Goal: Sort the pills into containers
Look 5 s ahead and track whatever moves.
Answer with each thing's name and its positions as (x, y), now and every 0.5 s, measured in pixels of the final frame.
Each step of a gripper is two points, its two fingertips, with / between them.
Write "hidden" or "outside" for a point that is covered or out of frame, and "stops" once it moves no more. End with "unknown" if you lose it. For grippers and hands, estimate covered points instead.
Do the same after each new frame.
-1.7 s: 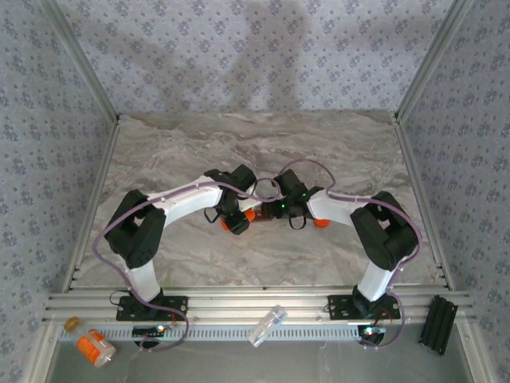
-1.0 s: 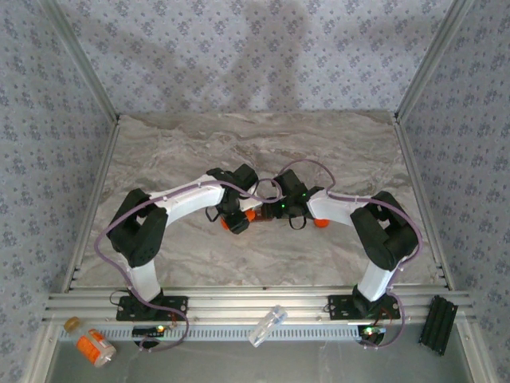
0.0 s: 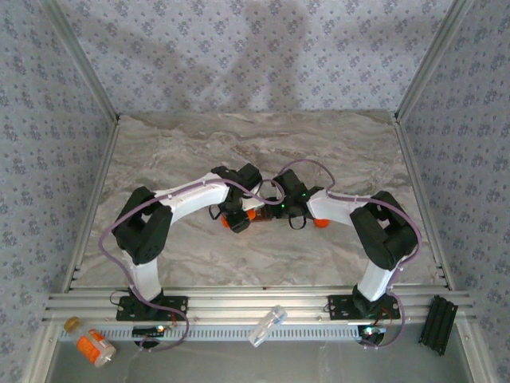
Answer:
orange pill bottle: (239, 219) (239, 219) (238, 219) (238, 221) (240, 220) (239, 215) (241, 199) (245, 181) (250, 165) (252, 159) (252, 159)
robot's left gripper: (231, 215)/(239, 227) (231, 214)/(238, 227) (231, 215)/(238, 227) (231, 217)/(239, 229) (233, 217)/(242, 228) (233, 214)/(243, 224) (234, 198)/(245, 207) (245, 170)/(256, 181) (253, 154)/(263, 166) stops
robot's right gripper: (265, 211)/(277, 211) (265, 211)/(277, 211) (264, 211)/(277, 211) (264, 211)/(277, 211) (264, 211)/(277, 210) (264, 211)/(277, 211) (265, 210)/(280, 210) (282, 193)/(301, 195) (313, 208)/(336, 212) (313, 216)/(335, 219) (312, 220)/(331, 221)

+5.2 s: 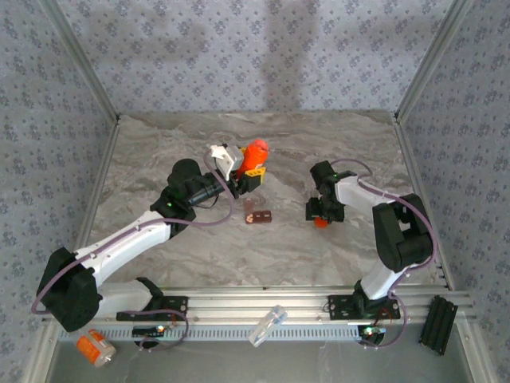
orange pill bottle: (252, 159) (252, 160) (252, 160) (254, 161) (257, 166) (261, 172) (265, 179) (270, 185) stops
orange bottle cap: (321, 219) (321, 219) (321, 219) (321, 219) hidden hidden hidden (300, 156) (297, 160) (291, 166) (287, 171)
robot's left gripper: (254, 155)/(264, 168) (254, 155)/(264, 168) (255, 155)/(265, 168) (256, 156)/(266, 170) (256, 158)/(266, 171) (257, 158)/(266, 171) (263, 172)/(272, 186) (272, 178)/(278, 193) stops
robot's right gripper: (313, 218)/(331, 219) (312, 218)/(330, 219) (313, 219)/(329, 220) (314, 221)/(329, 222) (313, 221)/(329, 222) (315, 219)/(327, 219) (302, 169)/(315, 170) (298, 157)/(309, 157) (296, 162)/(305, 162) (286, 173)/(295, 172) (284, 179)/(292, 177)

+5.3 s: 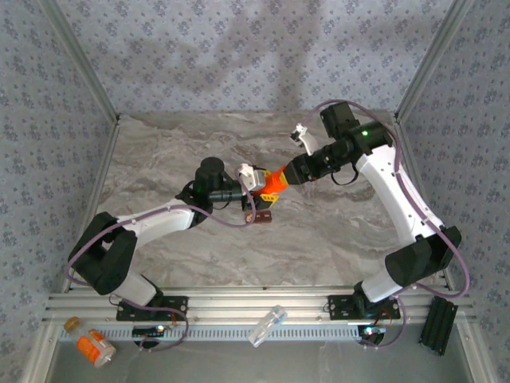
orange pill bottle: (270, 185) (270, 183) (269, 181) (270, 179) (272, 175) (275, 173) (275, 169) (270, 158) stops
orange bottle cap: (284, 175) (284, 174) (283, 172) (283, 168) (284, 165) (288, 162) (287, 159) (279, 146) stops
robot's left gripper: (275, 180)/(278, 196) (276, 180)/(279, 196) (273, 176)/(277, 191) (271, 173)/(277, 188) (270, 169)/(277, 183) (275, 166)/(283, 181) (276, 166)/(284, 180) (272, 158)/(279, 169) (275, 158)/(281, 168) stops
robot's right gripper: (283, 180)/(291, 177) (282, 183)/(290, 180) (278, 177)/(287, 177) (277, 173)/(286, 176) (276, 167)/(286, 171) (274, 159)/(287, 165) (281, 151)/(301, 157) (301, 134)/(319, 136) (280, 141)/(298, 137) (271, 141)/(287, 138) (271, 145)/(284, 142)

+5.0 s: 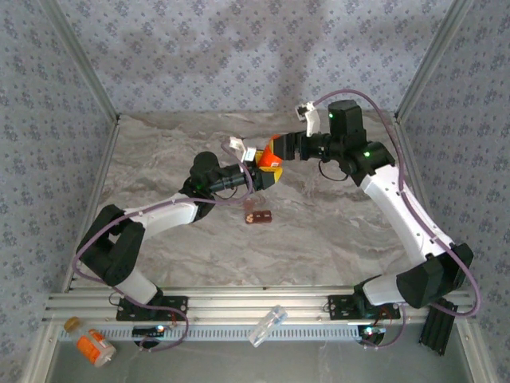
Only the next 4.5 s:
orange pill bottle: (269, 156) (269, 159) (267, 161) (264, 161) (264, 165) (264, 167) (264, 165) (266, 162) (266, 156) (261, 150)
orange bottle cap: (277, 143) (277, 147) (276, 150) (272, 150) (270, 152) (270, 155) (269, 153) (271, 149) (270, 142) (265, 136)
robot's left gripper: (276, 158)/(281, 169) (276, 160)/(281, 171) (273, 163)/(279, 174) (272, 163)/(278, 173) (267, 164)/(276, 174) (265, 166)/(274, 176) (263, 162)/(273, 172) (267, 160)/(277, 170) (271, 153)/(279, 164) (268, 151)/(273, 162)
robot's right gripper: (271, 145)/(284, 142) (273, 147)/(282, 145) (272, 151)/(280, 148) (268, 149)/(278, 149) (263, 150)/(274, 152) (264, 153)/(275, 155) (262, 148)/(273, 152) (263, 145)/(278, 151) (265, 138)/(289, 143) (278, 136)/(296, 129)

